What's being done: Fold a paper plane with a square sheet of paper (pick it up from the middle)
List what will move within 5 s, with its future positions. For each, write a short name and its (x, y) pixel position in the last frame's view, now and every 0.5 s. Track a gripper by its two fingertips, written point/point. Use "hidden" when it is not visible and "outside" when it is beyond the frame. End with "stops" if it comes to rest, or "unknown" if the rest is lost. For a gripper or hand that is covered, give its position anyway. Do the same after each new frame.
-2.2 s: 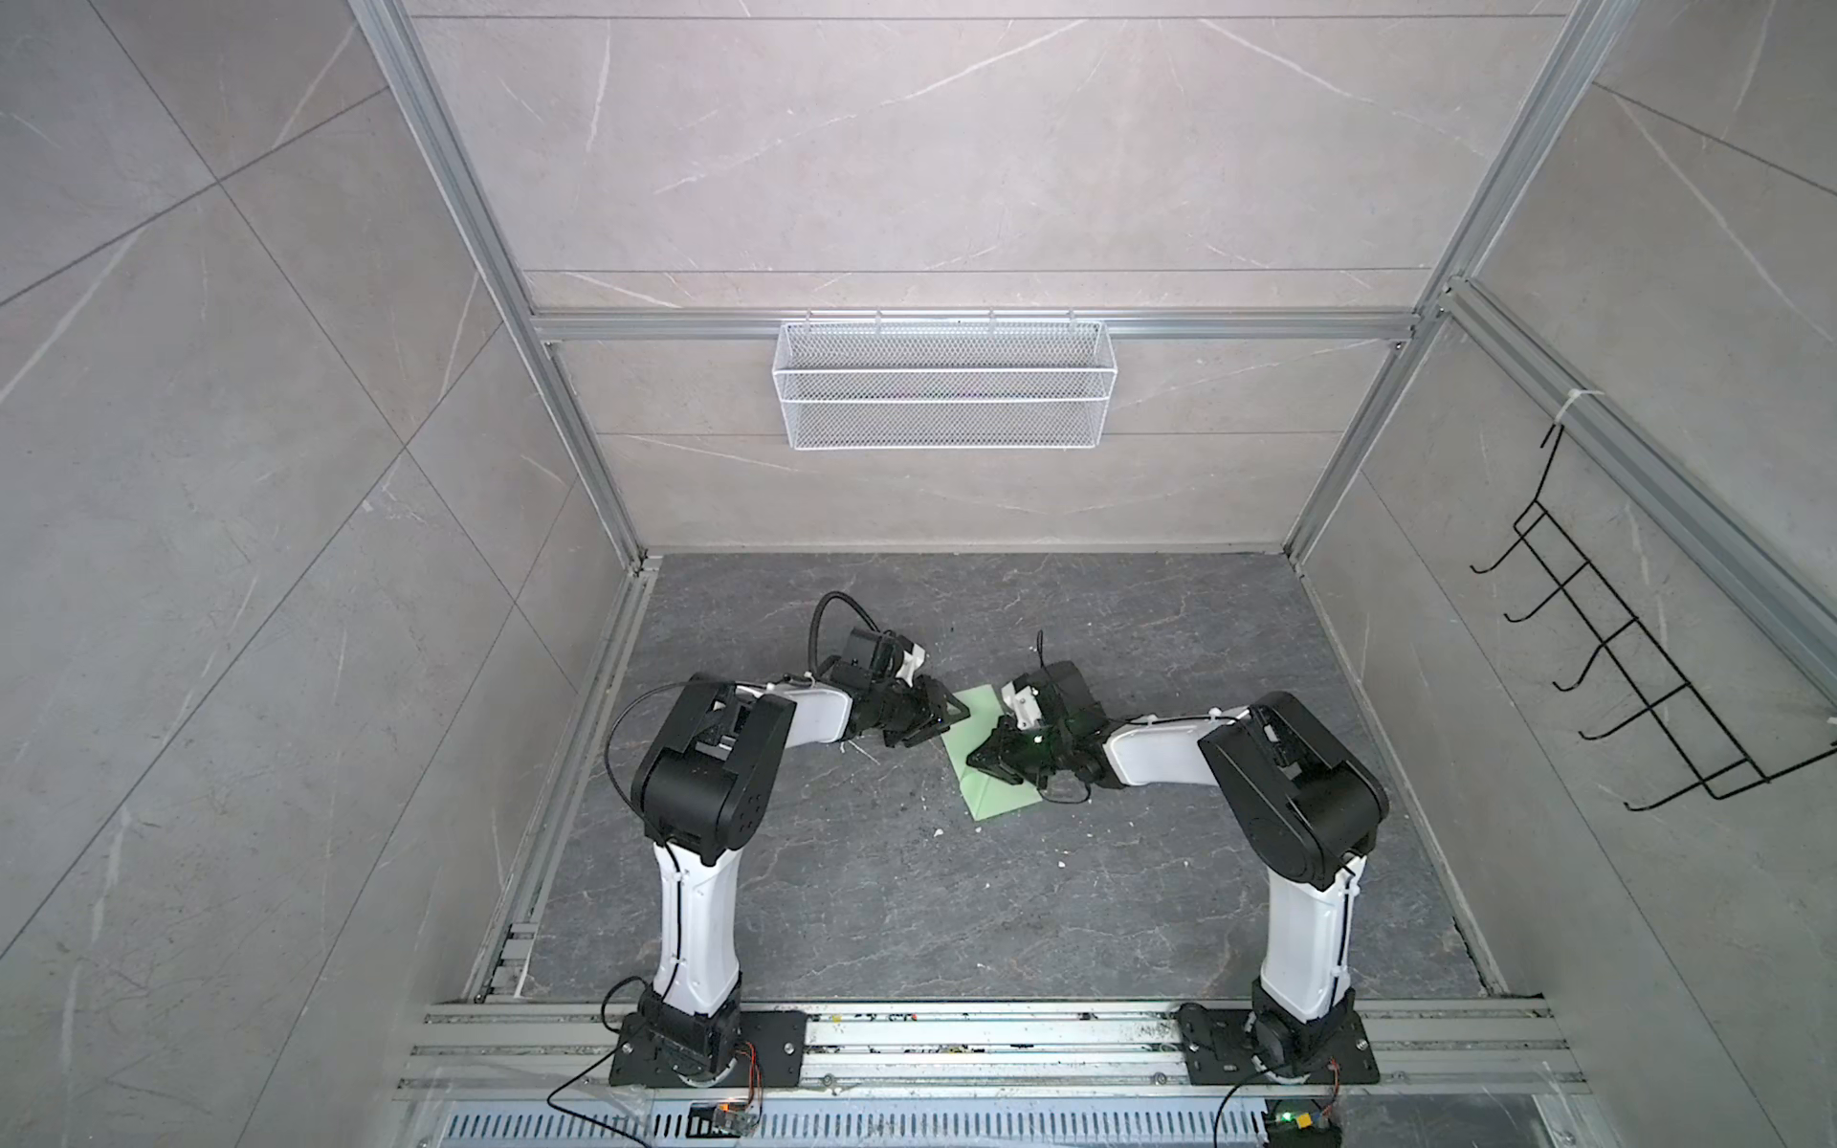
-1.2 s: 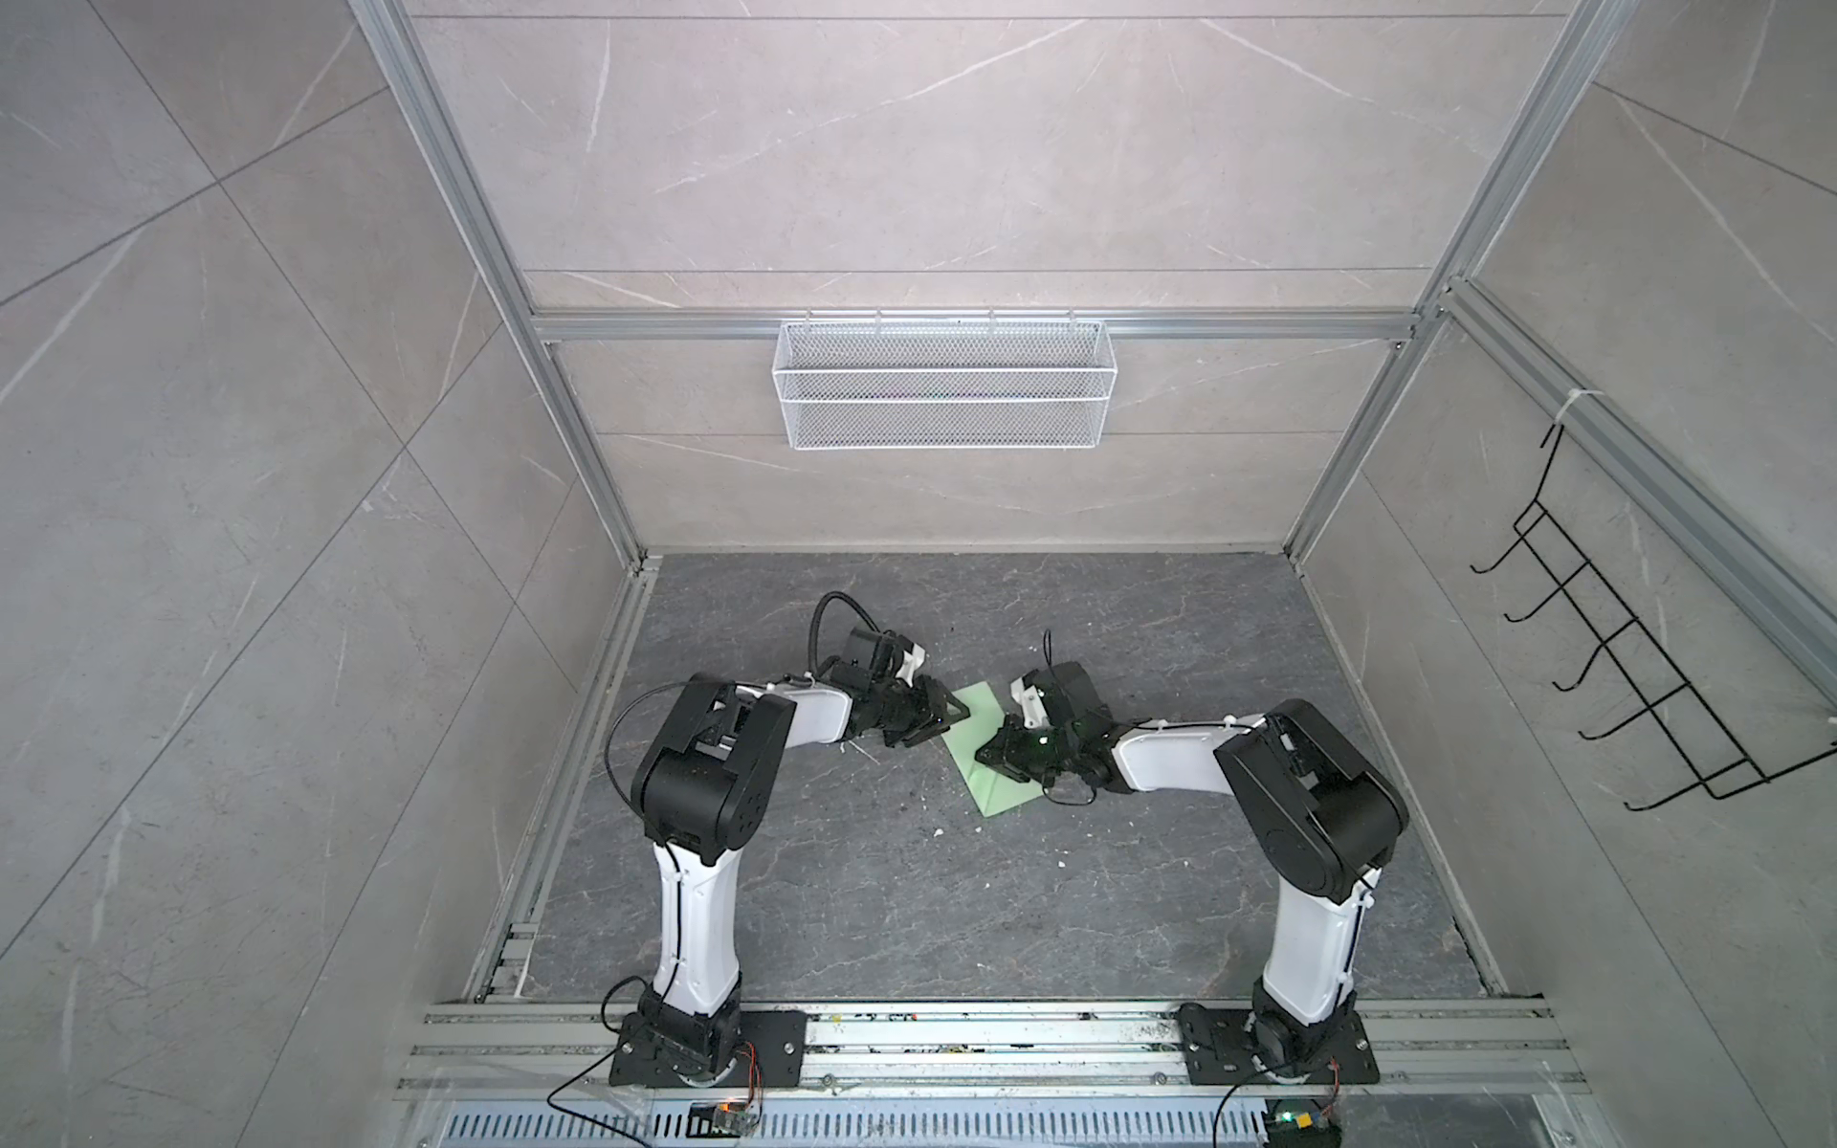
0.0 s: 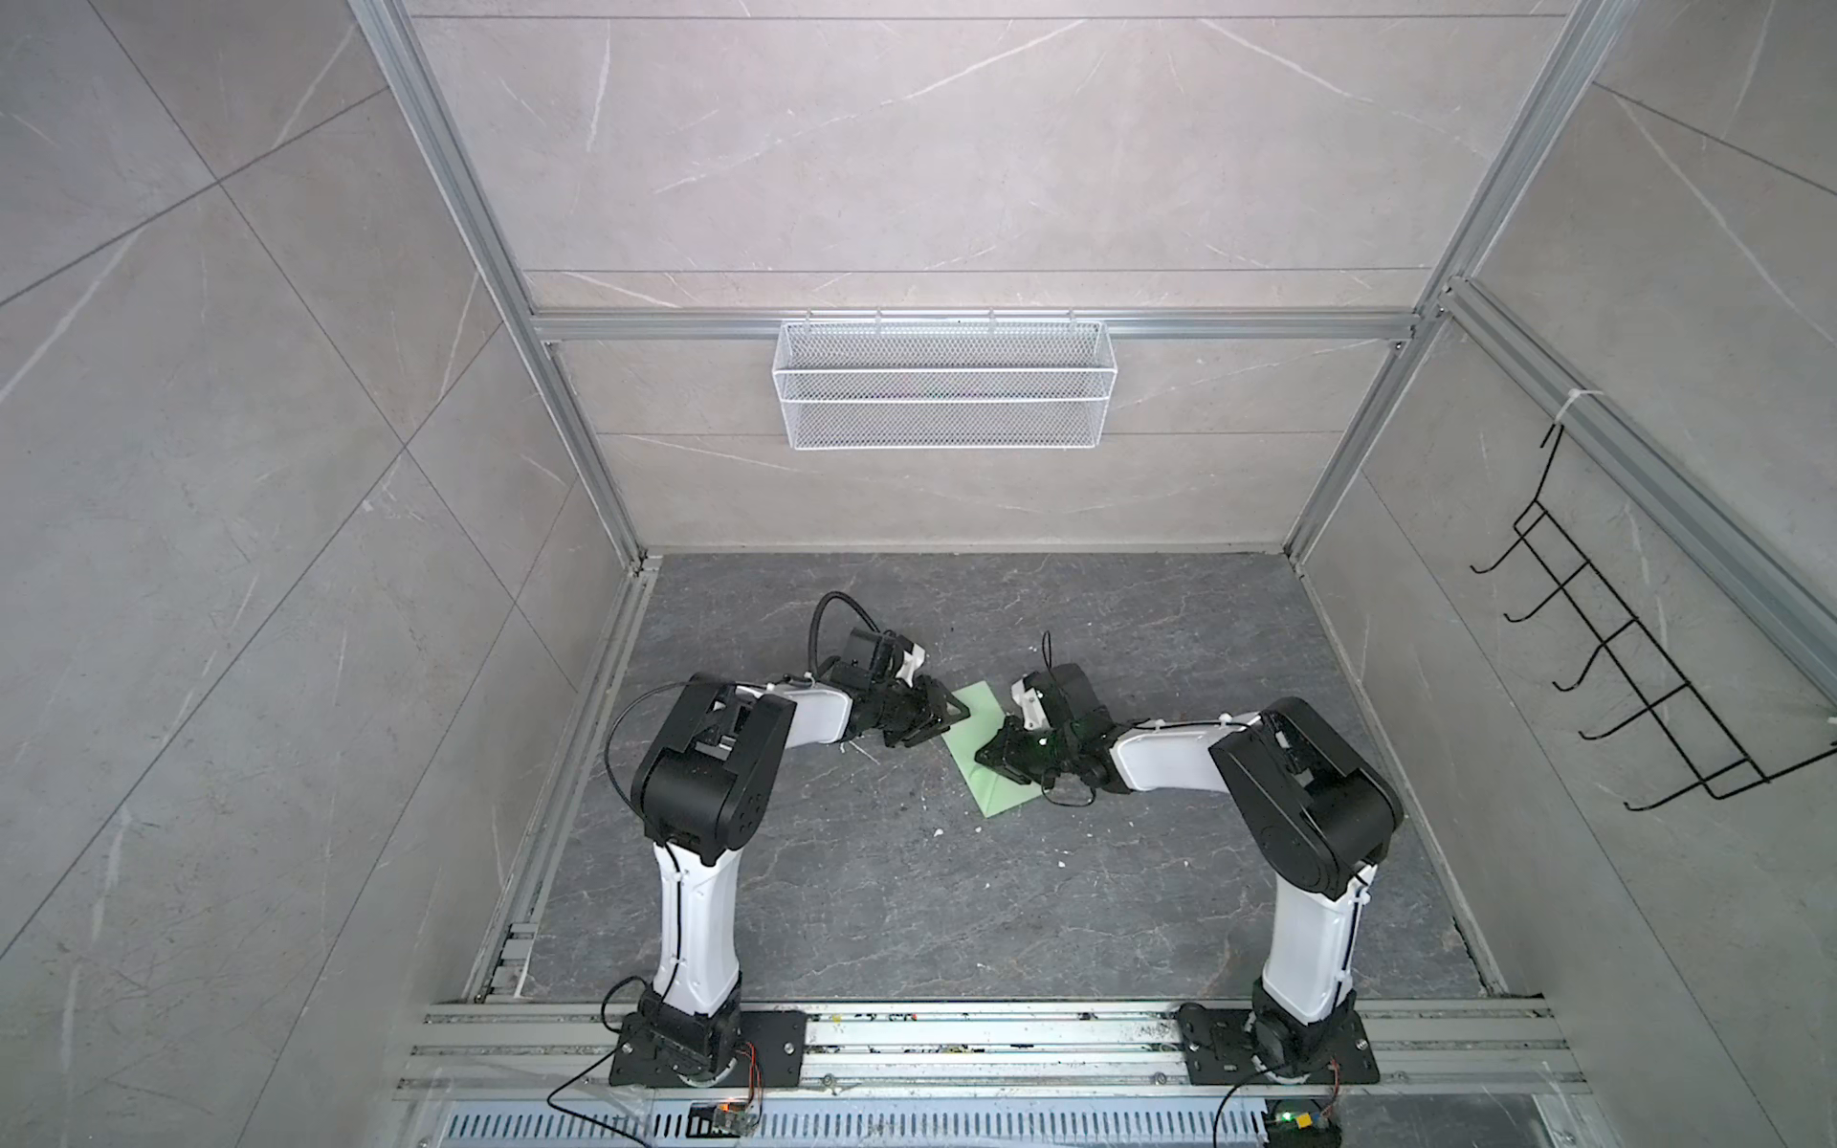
robot's left gripper: (951, 727)/(969, 715) (924, 733)/(944, 718) (948, 743)/(954, 740) (972, 754)/(973, 754) (969, 758)/(969, 758) (969, 758)/(969, 758) (969, 758)/(969, 758) (969, 758)/(969, 758) (969, 757)/(969, 757) (967, 759)/(975, 757) (994, 791)/(994, 791)
robot's right gripper: (977, 757)/(980, 760) (967, 750)/(981, 758) (977, 757)/(981, 759) (980, 759)/(981, 759) (982, 766)/(983, 766) (984, 797)/(985, 797) (1001, 813)/(1002, 813) (983, 764)/(984, 765) (997, 771)/(997, 772) stops

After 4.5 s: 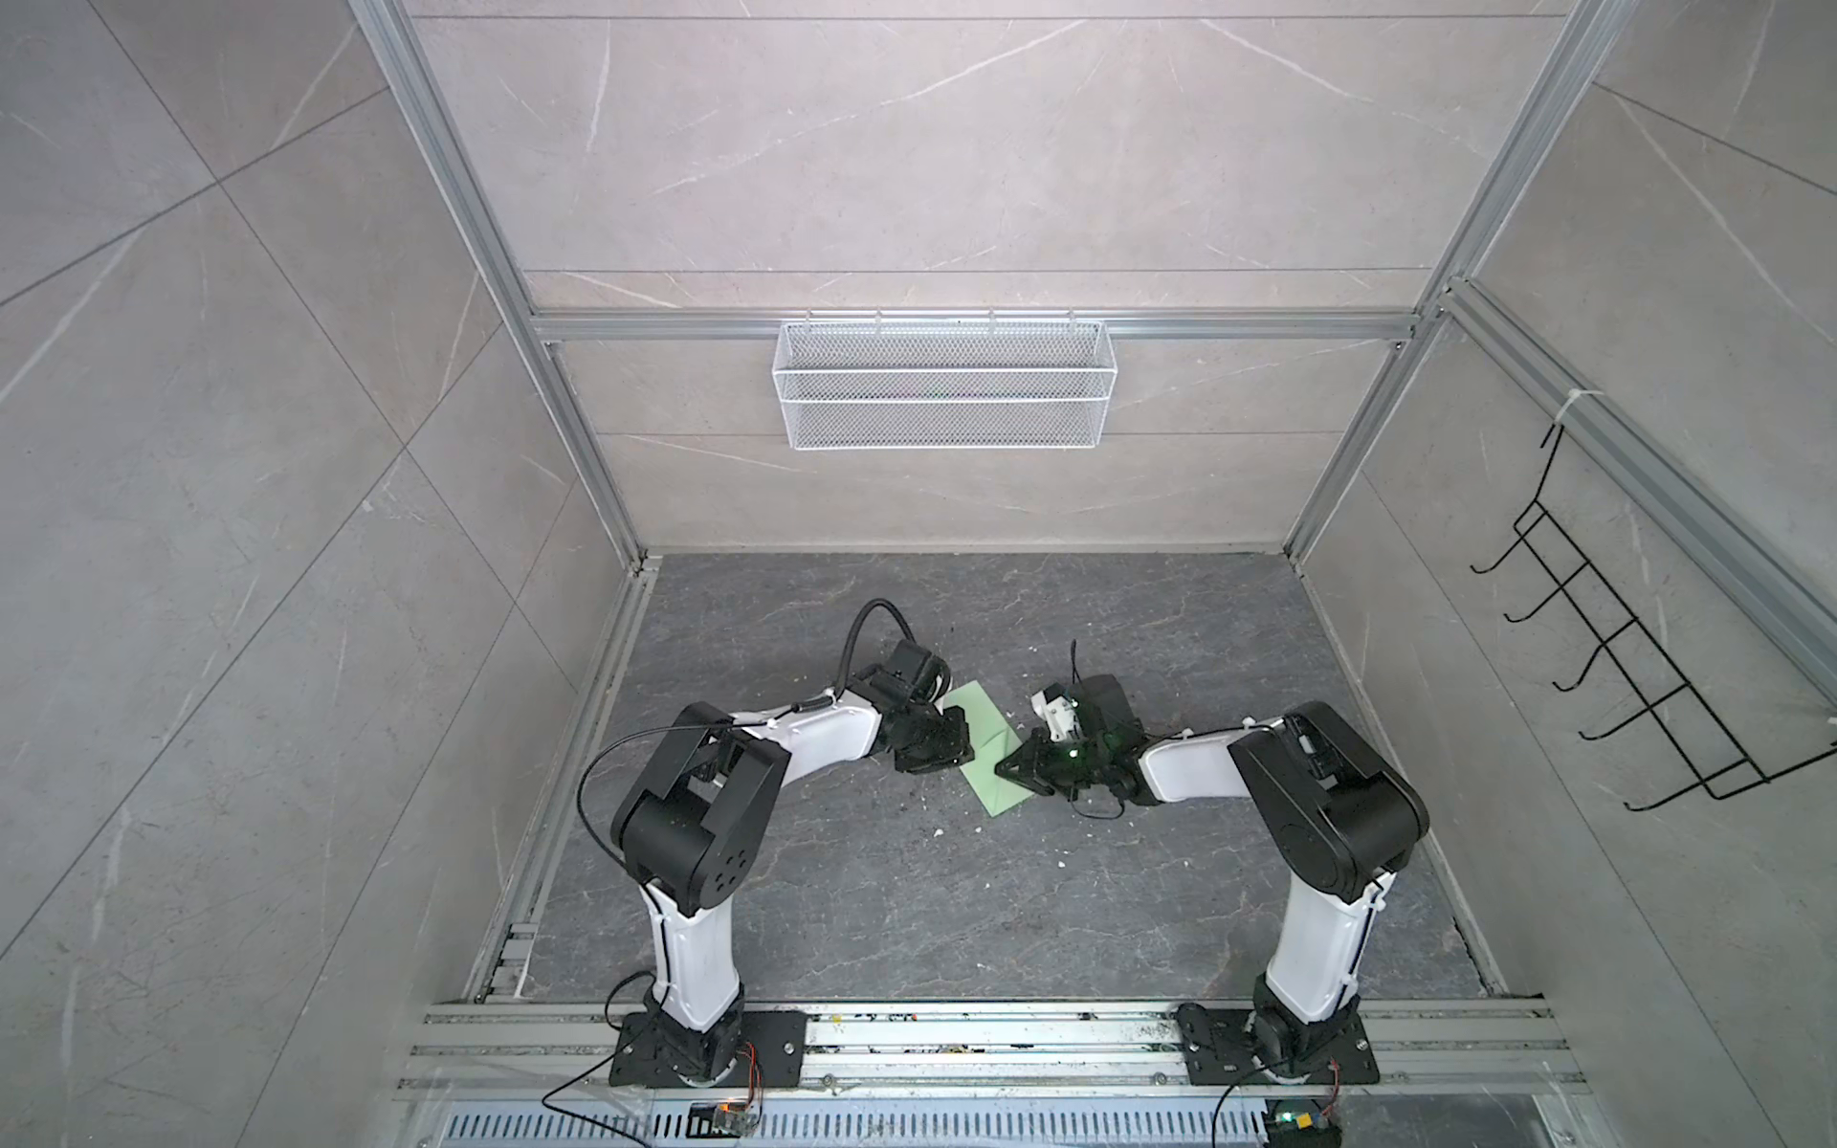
robot's left gripper: (967, 759)/(975, 757) (994, 791)/(994, 791) (994, 792)/(994, 792) (994, 792)/(994, 792) (994, 792)/(994, 792) (993, 793)/(994, 793) (991, 791)/(994, 791) (976, 768)/(985, 768) (968, 766)/(970, 765) stops
robot's right gripper: (997, 771)/(998, 771) (997, 770)/(998, 771) (998, 753)/(999, 753) (1013, 729)/(1014, 729) (1000, 747)/(1000, 747) (1012, 738)/(1013, 738) (1034, 712)/(1045, 719) (1022, 748)/(1040, 760) (1001, 755)/(1013, 763) (995, 750)/(1003, 758) (986, 751)/(991, 756)

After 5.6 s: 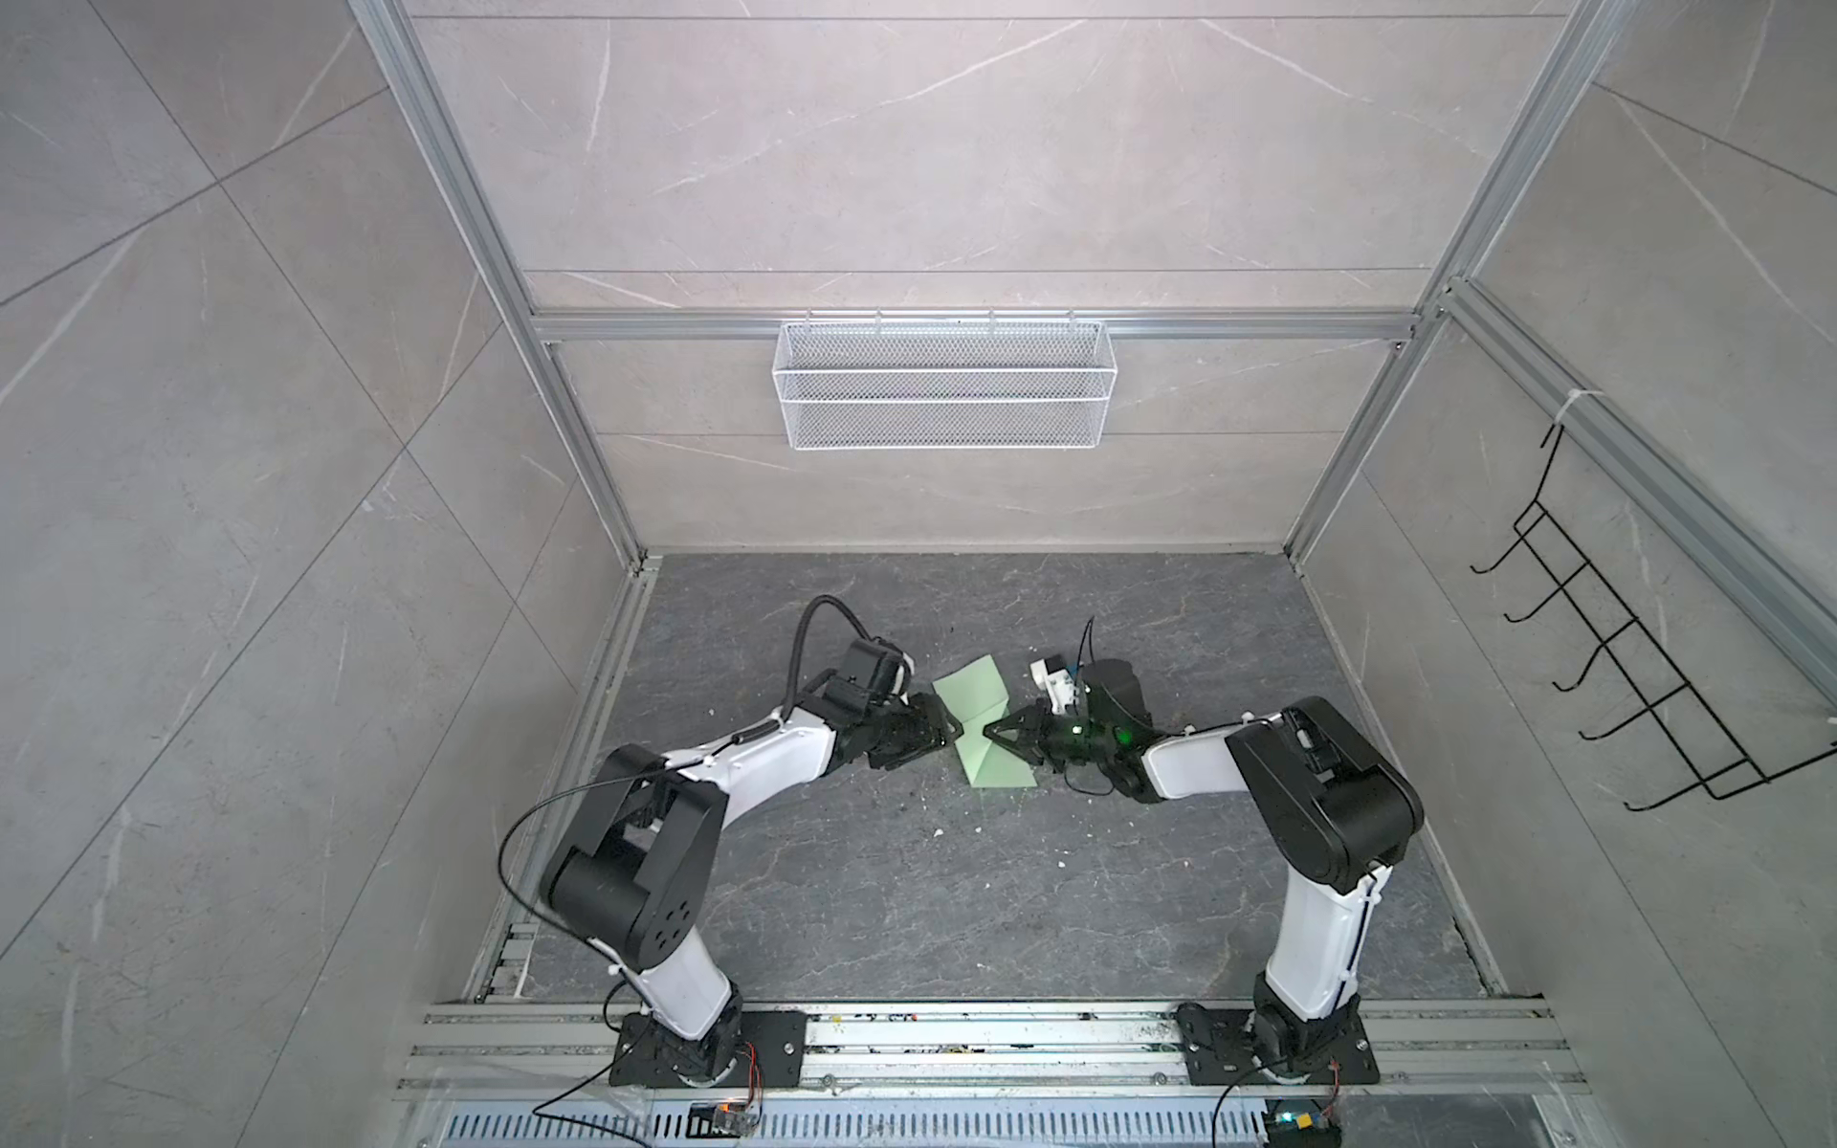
light green paper sheet: (982, 726) (973, 677) (979, 671) (980, 670) (963, 680) hidden (893, 726) (902, 719) (904, 717) (911, 724) (928, 740)
robot's left gripper: (931, 745)/(963, 731) (962, 713)/(985, 690) (973, 696)/(981, 685) (979, 695)/(983, 690) (979, 696)/(980, 695) (879, 699)/(881, 698) (875, 731)/(882, 734) (905, 738)/(947, 738) (812, 745)/(862, 717) (813, 743)/(862, 712) (853, 770)/(898, 740)
robot's right gripper: (985, 731)/(985, 732) (980, 682)/(980, 683) (985, 671)/(985, 671) (984, 671)/(984, 672) (988, 666)/(991, 677) (1052, 660)/(1070, 676) (1072, 678)/(1096, 694) (1063, 695)/(1089, 711) (917, 723)/(939, 730) (901, 747)/(921, 754) (943, 777)/(962, 780)

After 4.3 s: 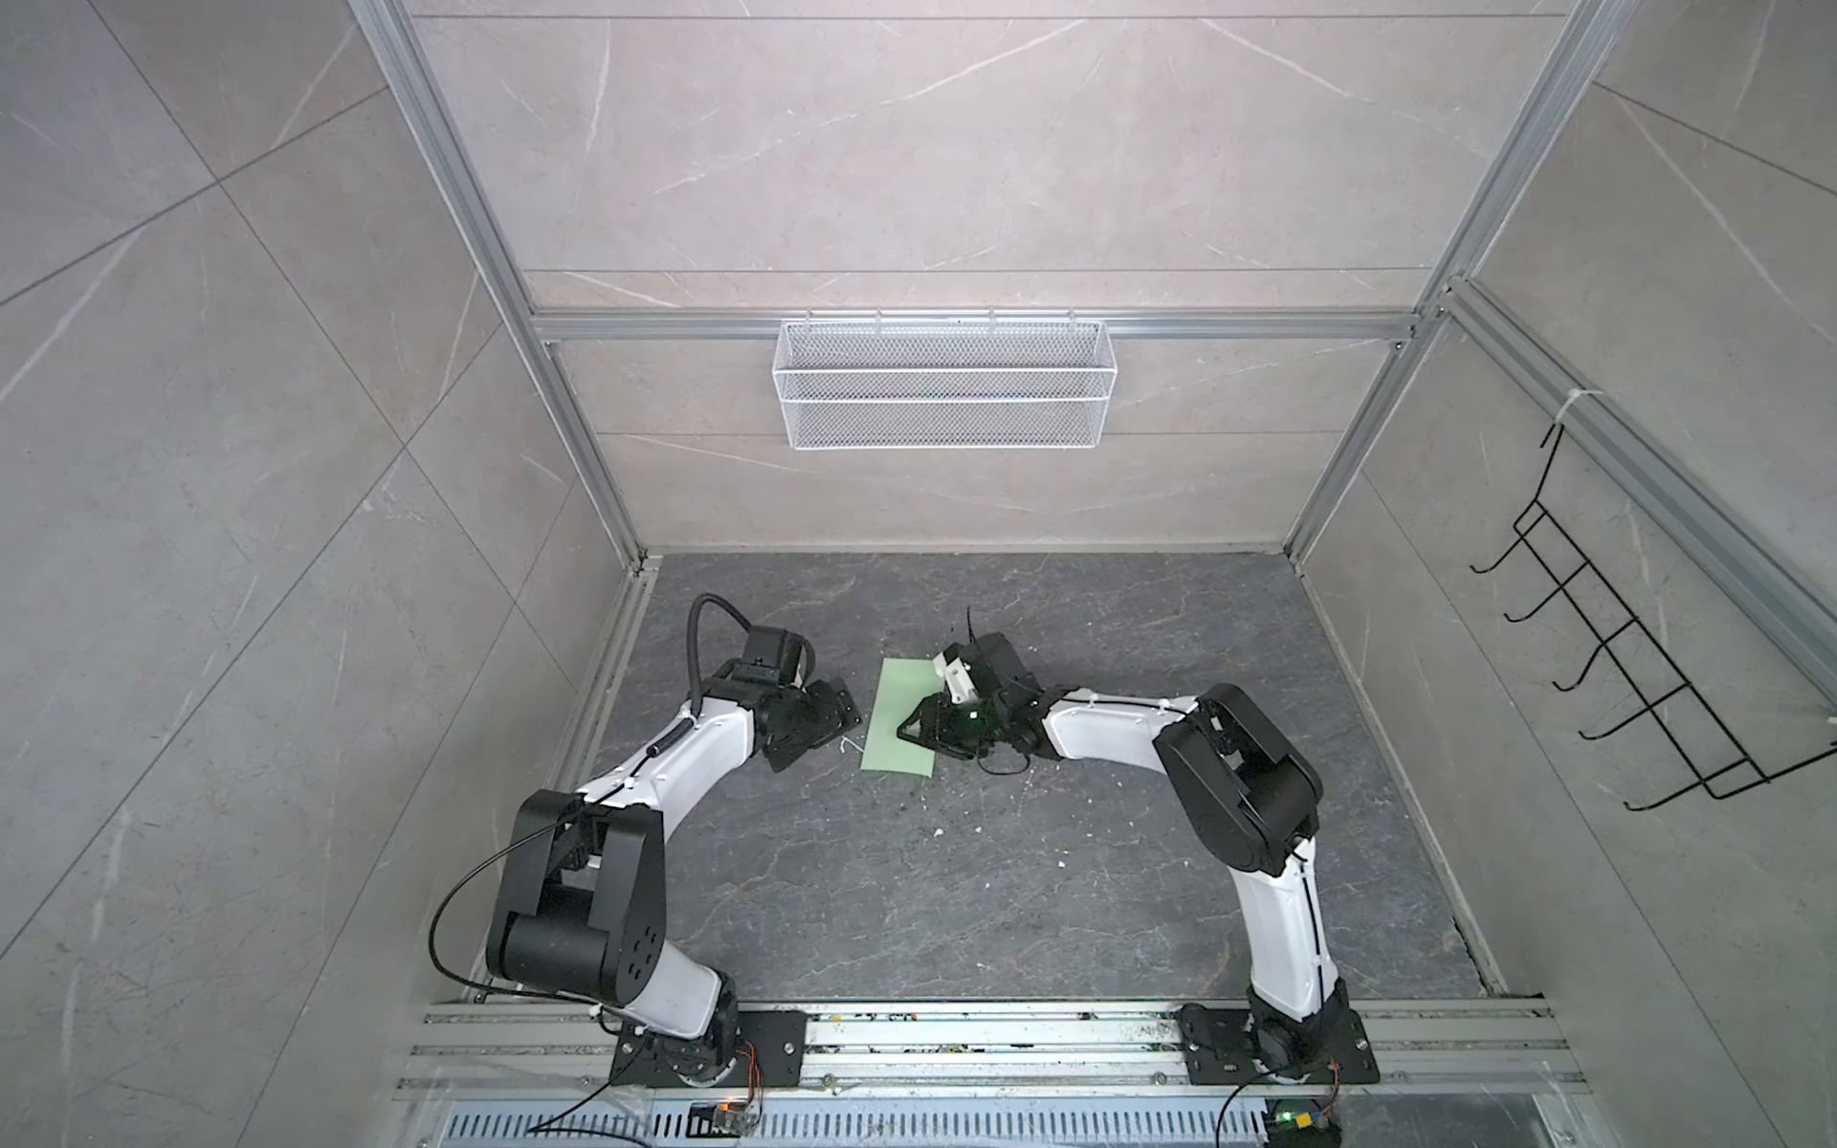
light green paper sheet: (904, 717) (921, 733) (939, 749) stops
robot's left gripper: (810, 744)/(860, 714) (828, 747)/(875, 716) (887, 802)/(915, 778) (905, 780)/(922, 763) (912, 761)/(926, 749) (908, 763)/(923, 752) (924, 765)/(933, 758) stops
robot's right gripper: (898, 733)/(918, 740) (924, 765)/(943, 769) (943, 778)/(960, 783) (945, 777)/(961, 782) (947, 775)/(963, 780) (952, 771)/(967, 776) (951, 772)/(965, 776) (964, 745)/(988, 742) (942, 792)/(969, 764) (934, 801)/(955, 773) (938, 785)/(947, 773)

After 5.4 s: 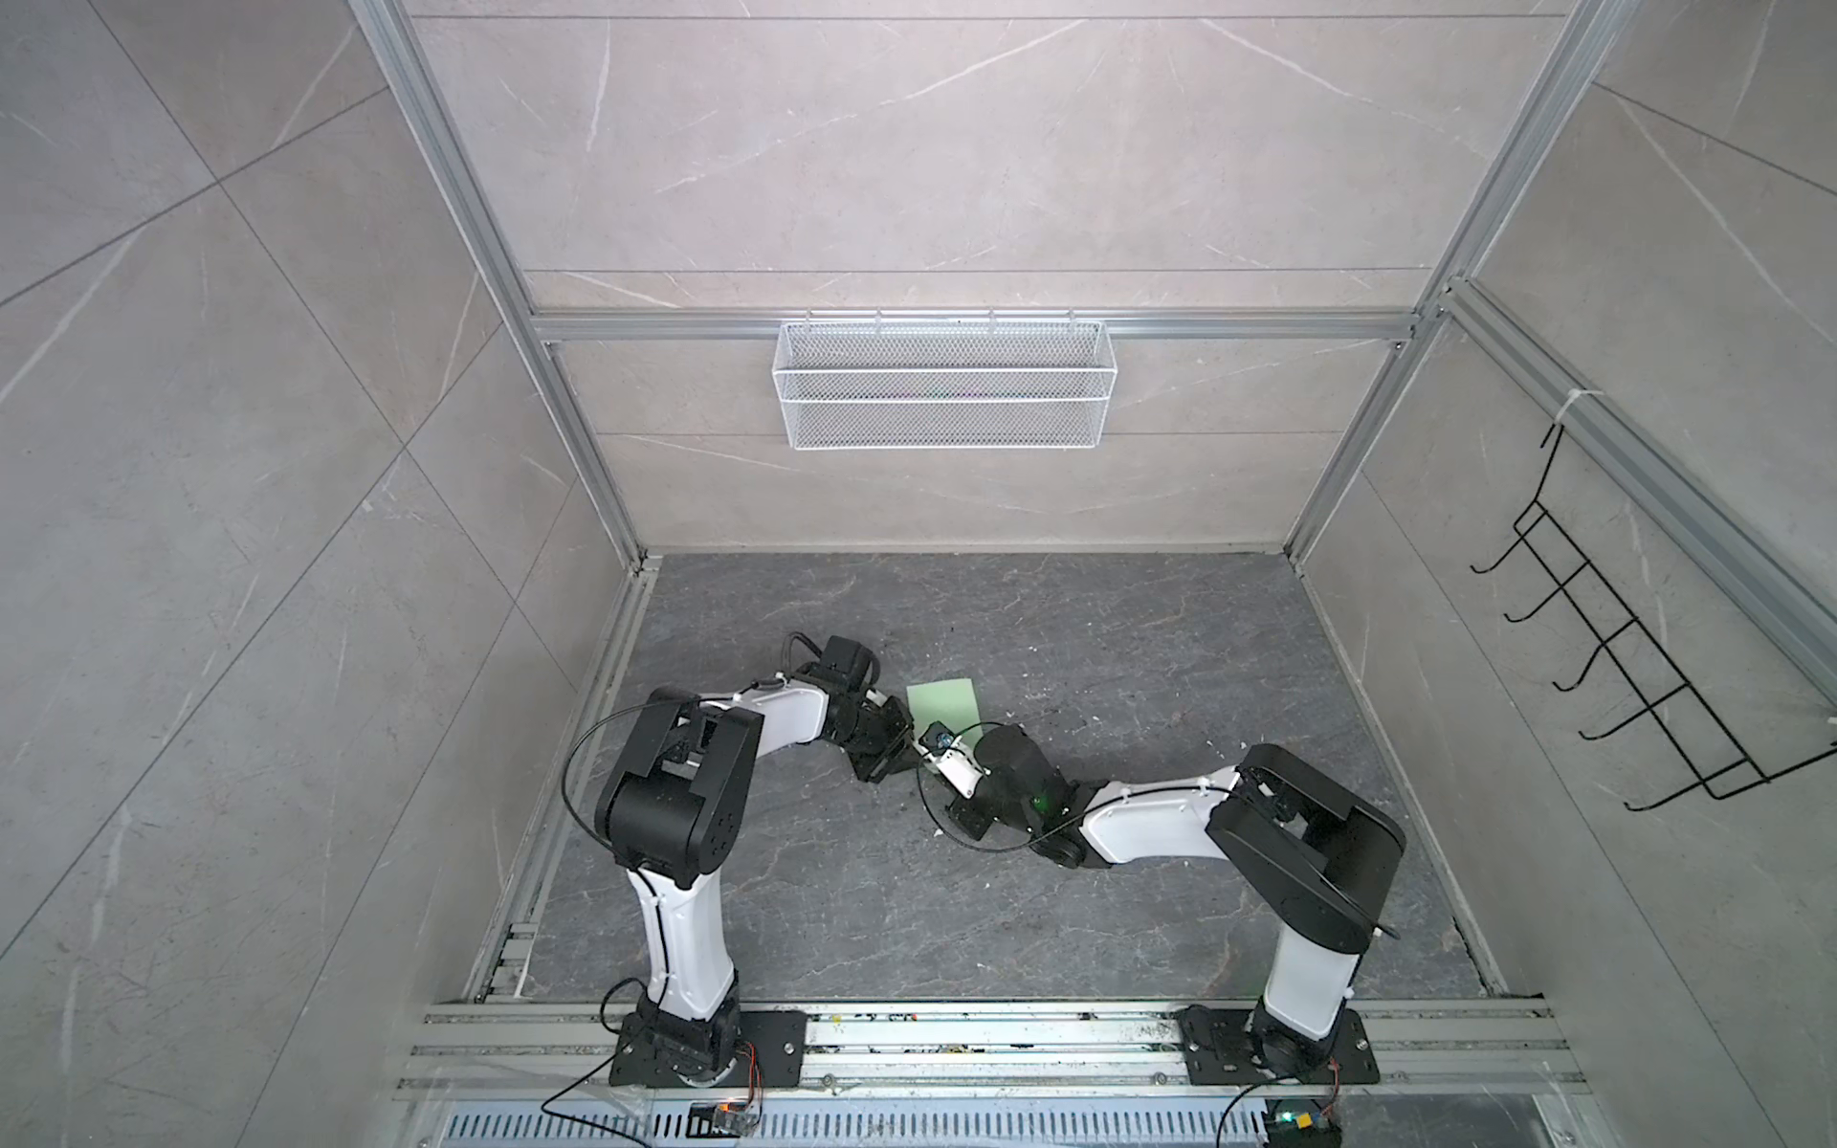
robot's left gripper: (928, 761)/(931, 757) (899, 730)/(911, 716) (929, 752)/(933, 749) stops

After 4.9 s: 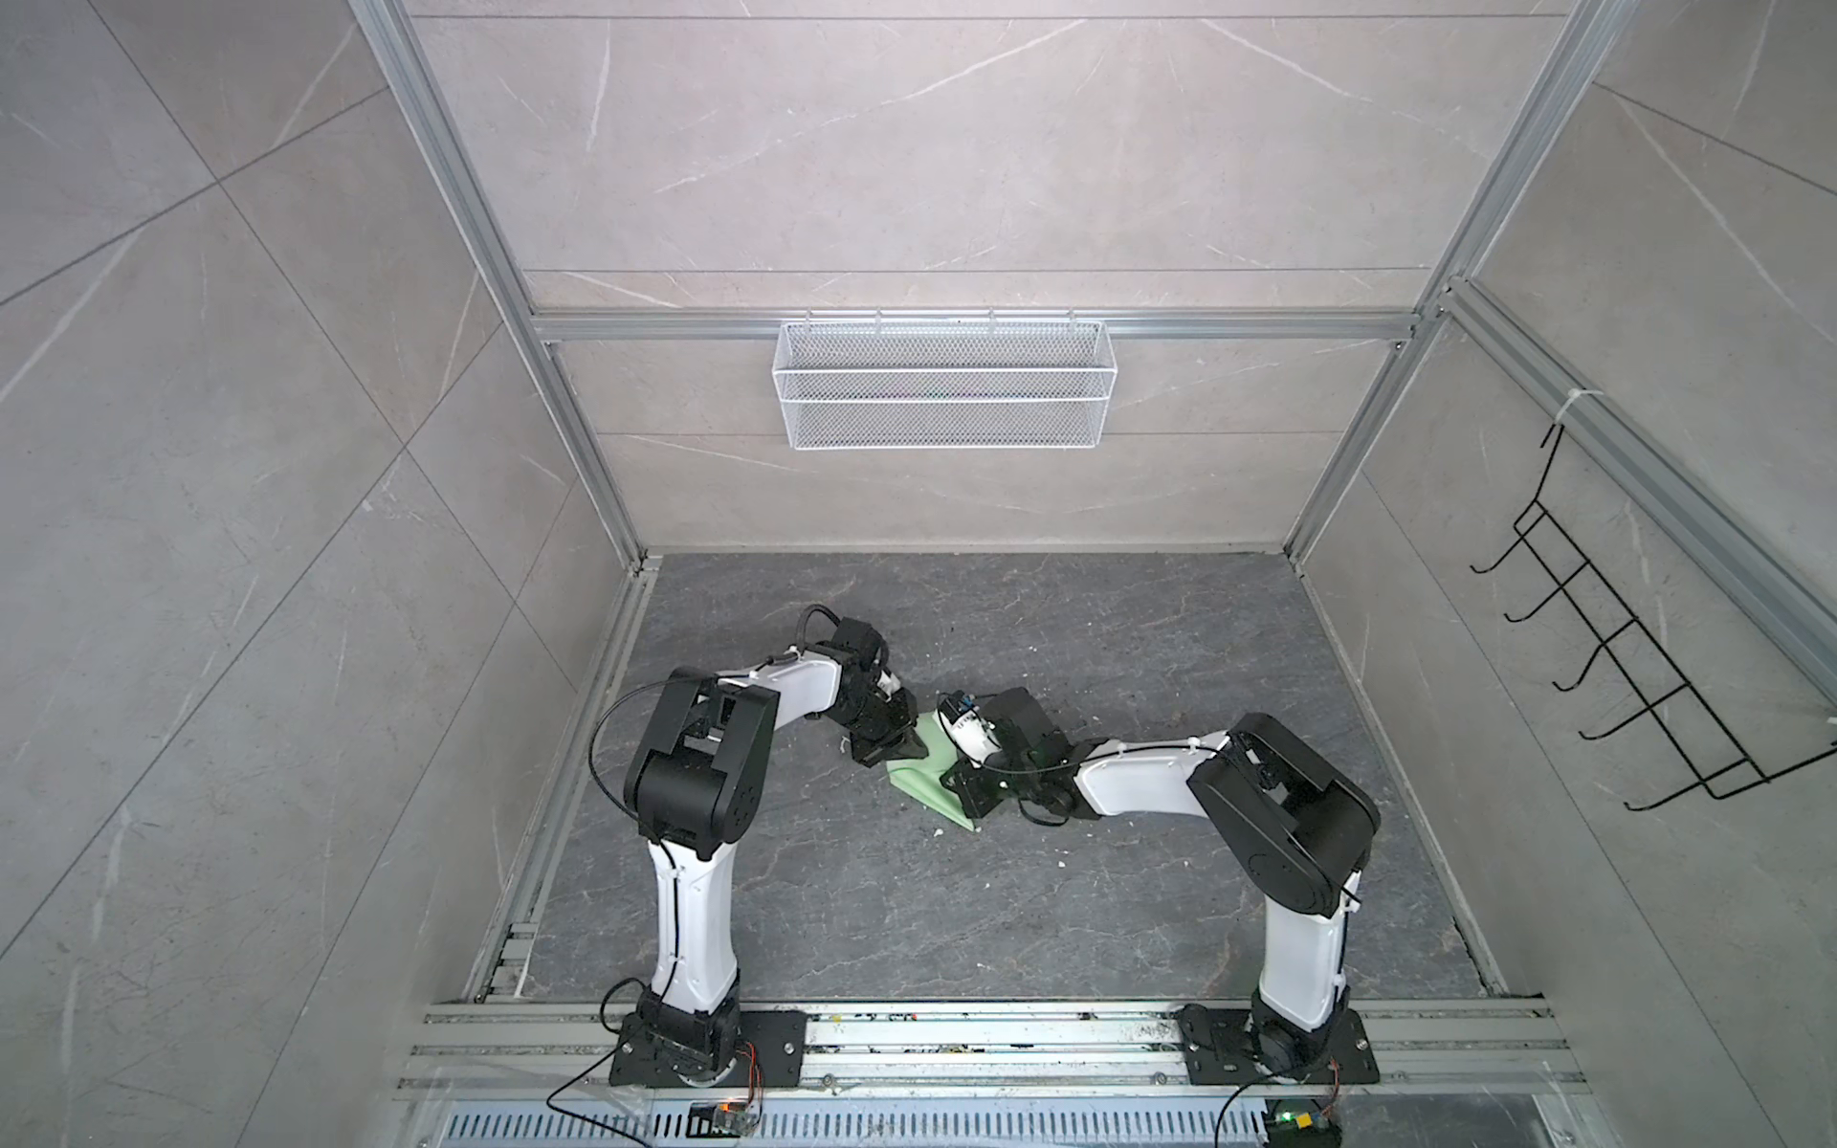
robot's left gripper: (927, 756)/(928, 756) (926, 751)/(927, 750) (917, 763)/(922, 759) (934, 775)/(936, 774) (930, 786)/(932, 785) (925, 793)/(928, 791) stops

